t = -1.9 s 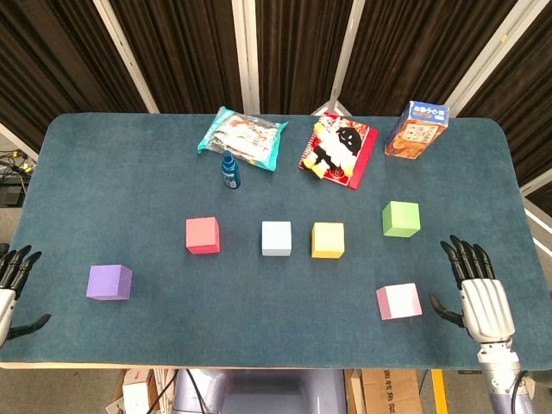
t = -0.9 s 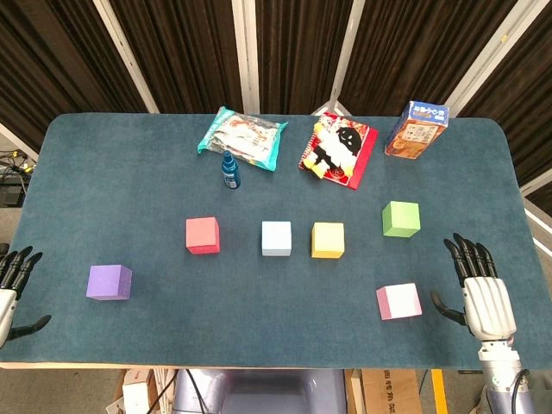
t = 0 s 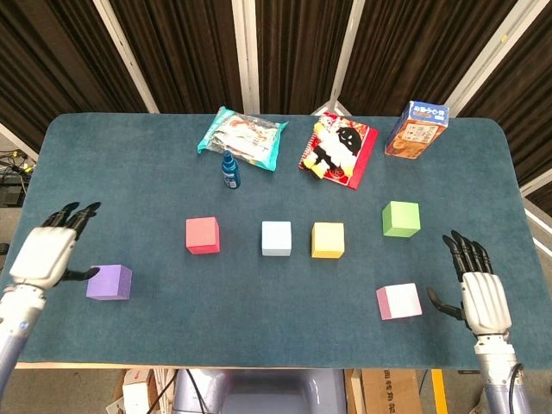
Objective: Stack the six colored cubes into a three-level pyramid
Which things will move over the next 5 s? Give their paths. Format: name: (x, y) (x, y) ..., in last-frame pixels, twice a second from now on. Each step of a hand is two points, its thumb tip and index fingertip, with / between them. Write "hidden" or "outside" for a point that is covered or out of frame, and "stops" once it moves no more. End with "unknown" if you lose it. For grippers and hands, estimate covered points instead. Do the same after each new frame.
red cube: (203, 235) (203, 235) (203, 235) (203, 235) (206, 235) (220, 234) (232, 235) (241, 238) (244, 239) stops
left robot hand: (99, 269)/(100, 204) (147, 258)/(155, 197) (177, 253)/(189, 197) (192, 253)/(205, 200) (203, 250)/(217, 203) (217, 249)/(232, 201) (229, 250)/(243, 202) (239, 252)/(251, 204) (243, 253)/(255, 206) stops

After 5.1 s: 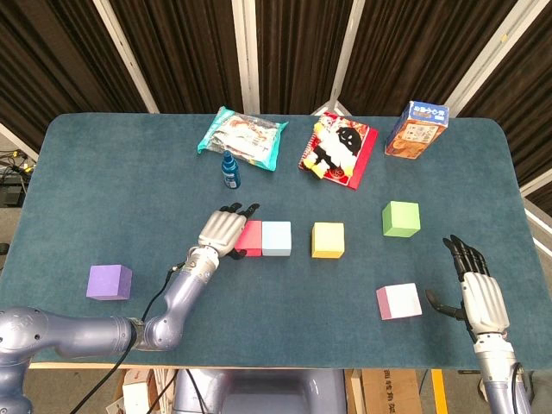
left robot hand: (246, 252)/(259, 205) (247, 252)/(260, 205) (245, 257)/(260, 209) (240, 256)/(254, 207) (237, 254)/(252, 204) (244, 256)/(259, 206) (254, 256)/(269, 206) stops

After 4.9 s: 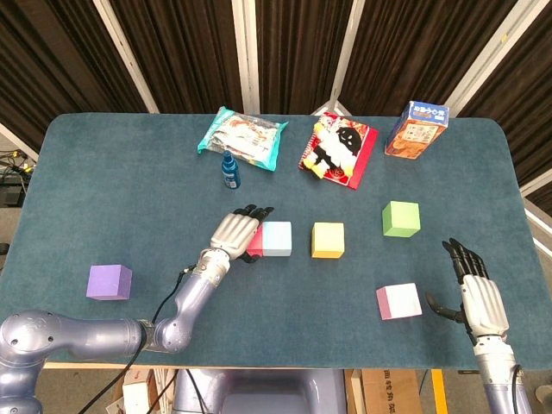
yellow cube: (328, 240) (328, 240) (328, 240) (328, 240) (328, 240) (328, 240) (328, 240) (328, 240) (322, 238) (315, 237) (310, 238)
left robot hand: (259, 257)/(273, 209) (242, 248)/(256, 194) (171, 243)/(177, 180) (113, 253)/(104, 186) (101, 254)/(87, 185) (99, 252)/(84, 183) stops
right robot hand: (426, 293)/(442, 241) (427, 293)/(444, 241) (426, 291)/(441, 239) (389, 280)/(391, 224) (336, 267)/(323, 215) (325, 263)/(310, 214) (325, 258)/(313, 211) (329, 255)/(319, 209) (323, 253)/(313, 206) (316, 251)/(305, 205) (311, 252)/(300, 206)

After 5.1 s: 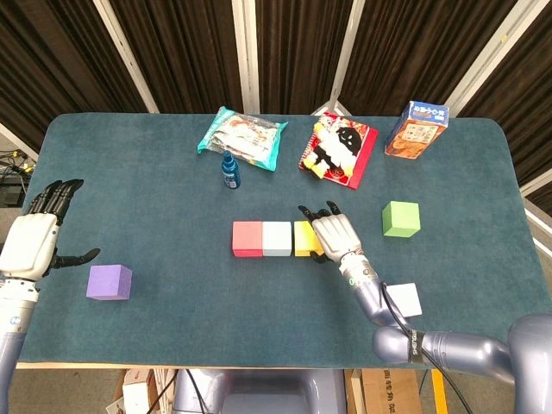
right robot hand: (310, 253)/(299, 207) (306, 253)/(294, 207) (304, 252)/(292, 206) (303, 252)/(291, 207) (303, 252)/(290, 207) (306, 255)/(292, 209) (310, 262)/(296, 214) (319, 267)/(307, 219) (331, 271)/(321, 223) (334, 277)/(325, 230) (327, 279)/(318, 233)

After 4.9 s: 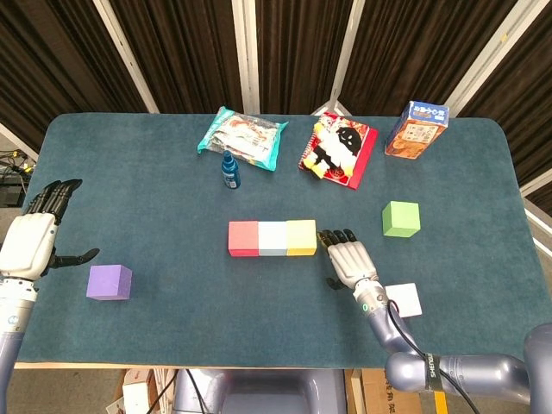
right robot hand: (327, 279)/(318, 233) (325, 279)/(317, 232) (339, 267)/(327, 219) (354, 278)/(341, 227) (368, 309)/(350, 259) (383, 316)/(365, 267) (393, 323)/(374, 274) (395, 326)/(376, 277) (402, 326)/(384, 276) (394, 321)/(377, 272) (391, 317)/(375, 267)

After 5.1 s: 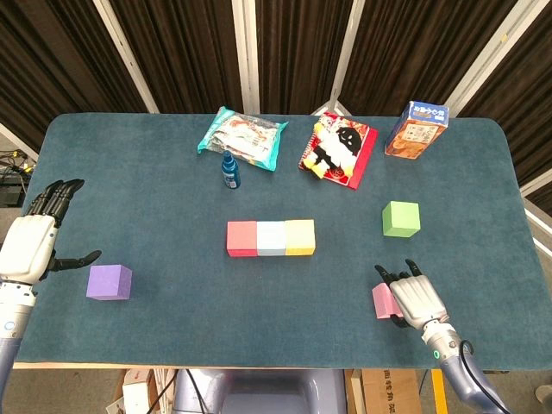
pink cube: (394, 298) (379, 287) (359, 264) (326, 241) (292, 236) (284, 233) (277, 229) (279, 228) stops
left robot hand: (101, 252)/(84, 181) (101, 252)/(84, 181) (99, 251)/(81, 180) (96, 249)/(77, 178) stops
right robot hand: (391, 316)/(375, 266) (377, 305)/(360, 254) (357, 282)/(339, 230) (321, 259)/(305, 204) (287, 256)/(270, 201) (276, 253)/(265, 198) (268, 250)/(260, 195) (272, 248)/(263, 195) stops

